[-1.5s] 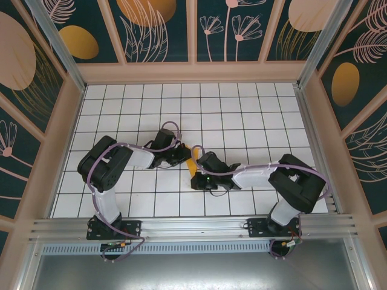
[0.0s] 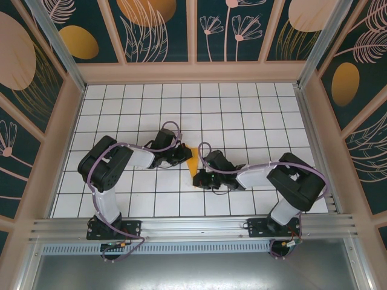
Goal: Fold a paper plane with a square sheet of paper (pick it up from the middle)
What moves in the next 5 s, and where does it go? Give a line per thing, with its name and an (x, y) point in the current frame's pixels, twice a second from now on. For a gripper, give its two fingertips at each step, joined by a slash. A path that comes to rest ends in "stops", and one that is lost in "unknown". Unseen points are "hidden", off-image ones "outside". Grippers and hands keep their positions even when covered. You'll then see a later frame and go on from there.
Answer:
orange folded paper: (192, 161) (188, 162) (185, 163) stops
robot's left gripper: (191, 156)/(192, 156) (191, 156)/(191, 156) (184, 159)/(185, 158) (182, 160)/(183, 159) (180, 154)/(183, 152) (186, 166)/(188, 165) (185, 169)/(188, 167) (183, 165)/(186, 163) (176, 155)/(179, 153) (169, 150)/(172, 148) (175, 148)/(178, 146)
robot's right gripper: (193, 183)/(194, 184) (194, 175)/(195, 175) (187, 171)/(188, 172) (185, 177)/(186, 177) stops

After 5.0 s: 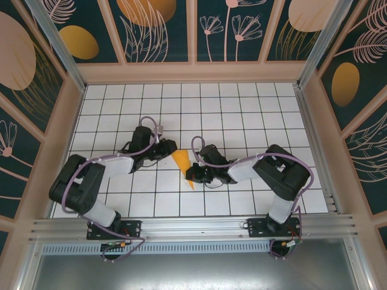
robot's left gripper: (176, 148)/(178, 147) (180, 157)/(182, 155) stops
robot's right gripper: (186, 178)/(186, 178) (186, 177)/(186, 177) (179, 169)/(179, 169) (185, 176)/(186, 176) (188, 184)/(189, 184) (184, 183)/(185, 183) (189, 188)/(190, 188) (193, 189)/(195, 189) (184, 170)/(186, 170) (185, 172)/(186, 173) (186, 173)/(187, 173)

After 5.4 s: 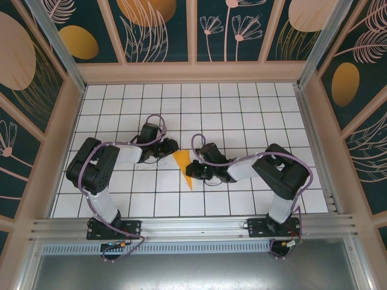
robot's left gripper: (174, 149)/(178, 147) (171, 145)/(175, 143) (180, 154)/(183, 152) (175, 152)/(180, 150) (171, 149)/(181, 147) (180, 157)/(194, 158) (178, 159)/(191, 160) (173, 158)/(180, 159) (169, 157)/(182, 157) (174, 154)/(189, 154) (167, 158)/(178, 158)
robot's right gripper: (186, 173)/(187, 173) (186, 173)/(187, 173) (186, 173)/(187, 173) (186, 172)/(188, 173) (208, 161)/(215, 165) (214, 163)/(221, 168) (213, 165)/(220, 170) (209, 164)/(217, 168) (195, 161)/(202, 165) (204, 159)/(212, 163) (201, 163)/(209, 166)

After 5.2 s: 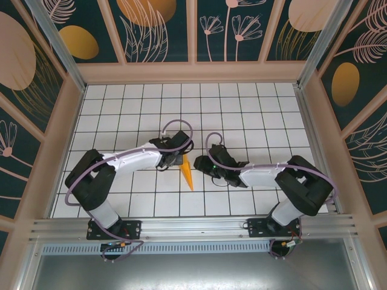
orange folded paper: (184, 165) (183, 166) (183, 166) (183, 166) (183, 166) (184, 166) (187, 159) (197, 140) (197, 144) (194, 143) (193, 142)
robot's left gripper: (166, 157)/(175, 157) (164, 160)/(171, 160) (164, 160)/(172, 160) (164, 160)/(171, 160) (164, 160)/(171, 160) (164, 159)/(172, 159) (159, 152)/(168, 151) (152, 153)/(161, 151) stops
robot's right gripper: (196, 163)/(204, 166) (186, 165)/(193, 167) (182, 167)/(190, 169) (179, 169)/(185, 170) (181, 171)/(186, 171) (182, 171)/(185, 171) (188, 166)/(188, 166) (200, 144)/(201, 144) (200, 147)/(203, 147) (195, 146)/(202, 147) (195, 145)/(202, 145)

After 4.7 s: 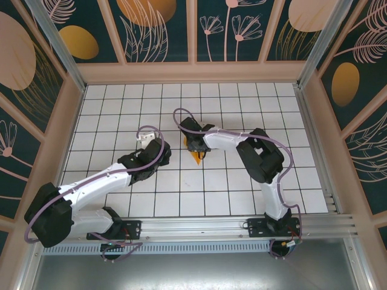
robot's left gripper: (154, 154)/(163, 151) (154, 153)/(163, 151) (153, 153)/(163, 150) (153, 153)/(163, 150) (150, 151)/(160, 148) (132, 148)/(154, 141) (120, 146)/(142, 138) (96, 146)/(116, 133) (100, 135)/(121, 128) stops
robot's right gripper: (195, 146)/(202, 146) (195, 145)/(202, 145) (194, 142)/(203, 143) (191, 136)/(203, 137) (208, 126)/(221, 129) (261, 134)/(281, 145) (261, 132)/(282, 138) (261, 134)/(282, 137) (265, 130)/(285, 135) stops

